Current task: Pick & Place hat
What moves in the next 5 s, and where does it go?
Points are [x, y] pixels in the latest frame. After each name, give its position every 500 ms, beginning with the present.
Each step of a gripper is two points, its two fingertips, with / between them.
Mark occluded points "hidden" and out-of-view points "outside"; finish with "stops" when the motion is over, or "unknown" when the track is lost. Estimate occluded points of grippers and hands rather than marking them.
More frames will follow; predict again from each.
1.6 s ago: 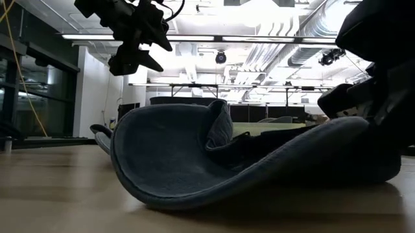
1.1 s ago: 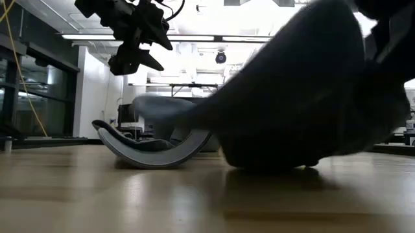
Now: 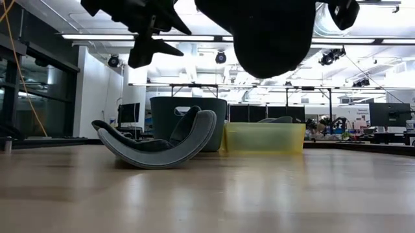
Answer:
dark navy baseball cap: [263, 23] [261, 23] [259, 25] [258, 30] [256, 35] [249, 36] [243, 33] [241, 31] [241, 30] [242, 41] [250, 28]
robot's left gripper: [182, 54]/[190, 34] [196, 35]/[203, 13] [198, 38]/[205, 18] [200, 37]/[207, 19] [200, 44]/[208, 26] [205, 43]/[212, 25] [206, 40]/[212, 23] [208, 34]/[208, 33] [207, 35]/[208, 34] [207, 40]/[207, 39] [210, 21]/[210, 20]
robot's right gripper: outside [286, 5]/[286, 5] [288, 16]/[288, 17] [290, 20]/[290, 20] [283, 27]/[283, 27] [277, 26]/[277, 26] [270, 26]/[270, 27] [268, 26]/[268, 26] [268, 17]/[269, 22] outside/[281, 7] outside/[293, 7]

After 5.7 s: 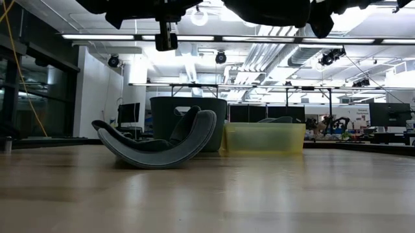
dark navy baseball cap: [263, 0] [260, 5] [258, 6] [258, 6] [257, 5] [246, 14] [241, 28] [243, 40] [245, 30] [233, 17] [224, 6]
robot's left gripper: outside [199, 4]/[199, 4] [199, 5]/[199, 4] [199, 4]/[199, 4] [199, 4]/[199, 3] [201, 12]/[201, 2] [200, 27]/[201, 5] [188, 18]/outside [187, 16]/outside [197, 23]/[203, 8] [199, 18]/[206, 5]
robot's right gripper: outside/[286, 13] outside/[268, 13] outside/[254, 6] outside outside outside outside [251, 12]/[251, 12] [257, 8]/[258, 8] outside outside

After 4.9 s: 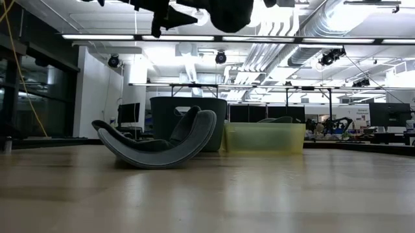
dark navy baseball cap: [224, 6] [224, 6] [224, 7] [225, 8] [226, 10] [228, 11] [230, 12] [227, 13] [221, 14] [217, 16] [215, 24]
robot's left gripper: [198, 20]/[204, 6] [212, 25]/[220, 15] [215, 36]/[225, 28] [221, 25]/[232, 17] [219, 31]/[231, 24] [216, 42]/[227, 34] [221, 36]/[231, 27] [220, 31]/[230, 20] [209, 29]/[220, 20] [209, 29]/[215, 24] [216, 34]/[216, 34]
robot's right gripper: outside outside outside outside outside outside outside outside outside outside [233, 2]/[235, 5]

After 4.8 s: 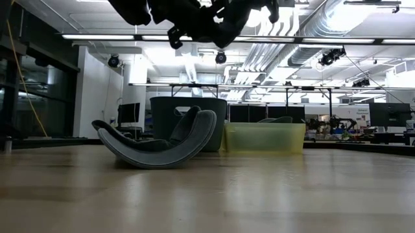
dark navy baseball cap: [217, 17] [213, 34] [209, 51] [204, 67] [208, 90] [206, 102] [199, 107] [189, 111] [186, 111] stops
dark gray plastic basket: [189, 124] [189, 124] [189, 124] [189, 124] [189, 124] [188, 124] [186, 124] [180, 124] [178, 124] stops
robot's left gripper: [215, 32]/[216, 32] [212, 32]/[212, 32] [207, 28]/[207, 27] [213, 42]/[213, 42] [214, 65]/[214, 65] [208, 86]/[208, 86] [192, 98]/[192, 98] [170, 108]/[170, 108] [162, 117]/[162, 116] [163, 113]/[167, 112] [164, 92]/[173, 91]
robot's right gripper: [233, 2]/[234, 2] outside outside outside/[270, 8] [264, 10]/[268, 19] [264, 12]/[269, 22] [257, 22]/[262, 32] [248, 36]/[253, 46] stops

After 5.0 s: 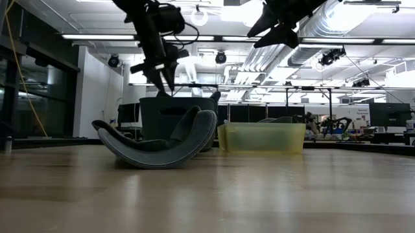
dark navy baseball cap: [185, 111] [185, 111] [185, 111] [185, 112] [182, 116] [180, 119] [178, 119] [176, 120] stops
robot's left gripper: [164, 92]/[173, 91] [191, 77]/[191, 77] [219, 80]/[220, 80] [214, 100]/[214, 100] [201, 117]/[201, 117] [201, 127]/[201, 127] [197, 113]/[197, 113] [194, 109]/[194, 109] [197, 86]/[203, 84] [184, 62]/[188, 60] [166, 59]/[166, 59]
robot's right gripper: [248, 37]/[254, 46] [249, 37]/[254, 47] [259, 37]/[265, 45] [264, 39]/[270, 47] [264, 38]/[270, 47] [264, 38]/[270, 46] [264, 38]/[270, 46] [264, 37]/[270, 46] [264, 36]/[269, 46] [267, 37]/[271, 47] [271, 38]/[274, 49]

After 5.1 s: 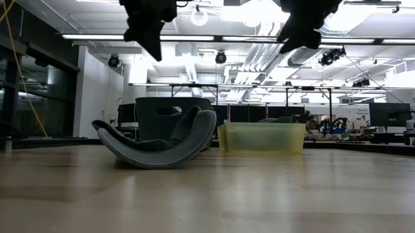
gray baseball cap: [156, 140] [156, 140] [156, 140] [156, 140] [156, 140] [156, 140] [156, 140] [158, 139] [162, 137] [168, 121] [180, 83]
robot's left gripper: [160, 61]/[160, 61] [135, 71]/[135, 71] [104, 75]/[104, 75] [68, 101]/[68, 101] [67, 128]/[67, 128] [86, 119]/[86, 119] [85, 144]/[108, 121] [108, 146]/[131, 123] [117, 137]/[120, 133] [129, 119]/[130, 119] [133, 87]/[133, 86]
robot's right gripper: [277, 41]/[279, 52] [286, 38]/[286, 53] [275, 45]/[278, 68] [270, 22]/[274, 47] [277, 17]/[280, 43] [281, 20]/[283, 46] [283, 21]/[284, 46] [284, 22]/[285, 47] [284, 22]/[285, 47] [291, 16]/[289, 44] outside/[296, 25]

